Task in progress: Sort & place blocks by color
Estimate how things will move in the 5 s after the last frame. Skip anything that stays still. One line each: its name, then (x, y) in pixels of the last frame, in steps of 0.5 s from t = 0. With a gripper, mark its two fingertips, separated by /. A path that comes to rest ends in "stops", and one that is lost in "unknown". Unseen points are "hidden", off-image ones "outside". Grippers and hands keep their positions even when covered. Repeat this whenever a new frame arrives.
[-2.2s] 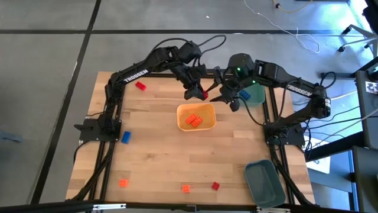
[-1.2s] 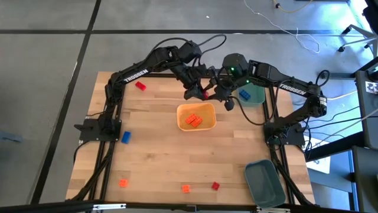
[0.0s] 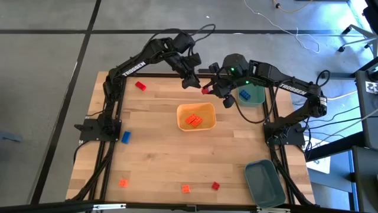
small red block: (206, 91) (227, 93) (243, 94) hidden hidden hidden hidden hidden hidden hidden hidden
robot's left gripper: (200, 82)/(201, 87) (191, 67)/(193, 73) (191, 71)/(192, 77) (190, 75)/(190, 82) (187, 78)/(187, 85) stops
robot's right gripper: (205, 93)/(203, 89) (219, 90)/(218, 85) (249, 102)/(250, 98) (255, 133)/(256, 129) (256, 165)/(259, 162) (263, 170)/(265, 167) (261, 170)/(264, 167) (260, 172)/(263, 169) stops

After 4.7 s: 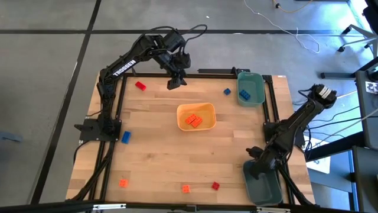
robot's left gripper: (187, 78)/(187, 84) (187, 78)/(187, 85) (187, 78)/(187, 85) (183, 81)/(182, 87) (166, 76)/(169, 82) (141, 92)/(146, 97) (124, 118)/(131, 120) (122, 143)/(125, 149) (119, 159)/(119, 167) (122, 181)/(120, 189) (124, 182)/(122, 190)
robot's right gripper: (258, 176)/(262, 172) (255, 171)/(260, 168) (243, 160)/(246, 156) (235, 149)/(238, 143) (225, 128)/(228, 121) (223, 113)/(225, 105) (222, 102)/(224, 94) (221, 97)/(224, 89) stops

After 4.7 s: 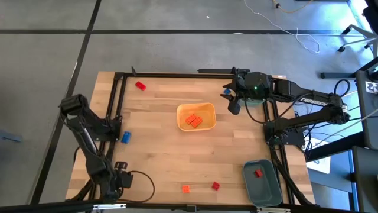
robot's left gripper: (123, 183)/(121, 191) (124, 179)/(122, 187) (124, 180)/(122, 189) (125, 180)/(124, 188) (127, 179)/(127, 187) (128, 179)/(128, 187) (127, 180)/(127, 186) (136, 171)/(137, 176) (150, 161)/(152, 166) (157, 141)/(159, 146) (176, 112)/(178, 117)
robot's right gripper: (220, 95)/(223, 87) (220, 95)/(223, 87) (220, 95)/(223, 87) (220, 96)/(222, 89) (220, 113)/(219, 105) (221, 115)/(219, 107) (221, 115)/(219, 107) (223, 120)/(219, 112) (224, 122)/(220, 114) (223, 116)/(221, 108) (224, 113)/(223, 105)

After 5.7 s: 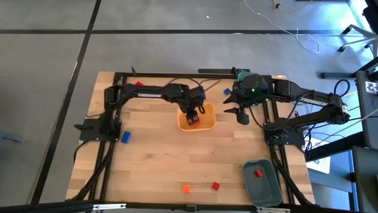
small red block: (259, 173) (259, 173) (259, 173) (259, 173) (259, 173) (259, 173) (259, 173) (259, 172) (259, 170) (258, 167) (256, 165)
robot's left gripper: (193, 112)/(194, 116) (191, 110)/(193, 114) (190, 110)/(192, 115) (191, 105)/(193, 110) (173, 89)/(177, 94) (169, 83)/(174, 88) (169, 84)/(174, 89) (170, 85)/(174, 90) stops
robot's right gripper: (224, 112)/(223, 104) (224, 112)/(223, 104) (224, 112)/(223, 104) (224, 112)/(223, 104) (225, 97)/(229, 91) (227, 83)/(233, 81) (225, 91)/(230, 88) (225, 91)/(230, 88) (225, 95)/(230, 91) (223, 97)/(227, 93) (221, 92)/(226, 90)

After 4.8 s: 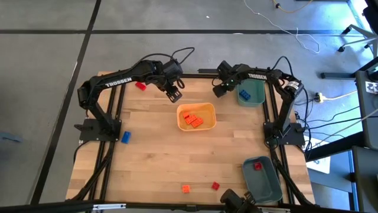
small red block: (258, 166) (254, 165) (247, 164) stops
small blue block: hidden hidden (225, 98) (227, 99) (227, 100) hidden hidden hidden hidden hidden (253, 86)
robot's left gripper: (171, 87)/(175, 92) (171, 87)/(175, 92) (171, 87)/(175, 92) (171, 87)/(175, 92) (171, 87)/(175, 92) (171, 87)/(175, 92) (173, 90)/(175, 95) (175, 94)/(176, 100) stops
robot's right gripper: (221, 93)/(226, 90) (221, 92)/(227, 90) (221, 98)/(226, 96) (222, 99)/(227, 96) (225, 102)/(229, 99) (228, 103)/(231, 101) (226, 98)/(230, 96) (234, 88)/(237, 85) (250, 92)/(253, 89) (248, 92)/(254, 88) (248, 85)/(254, 81)

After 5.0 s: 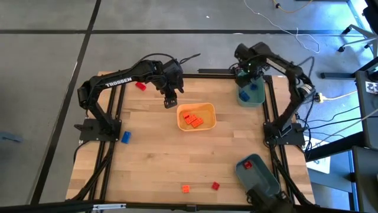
robot's left gripper: (175, 94)/(176, 100) (166, 103)/(167, 109) (149, 88)/(155, 92) (141, 89)/(147, 88) (139, 85)/(144, 83) (137, 85)/(142, 82) (141, 89)/(144, 85) (139, 92)/(143, 88) stops
robot's right gripper: (248, 85)/(254, 81) (249, 84)/(254, 79) (247, 91)/(251, 85) (245, 95)/(247, 87) (241, 92)/(244, 85) stops

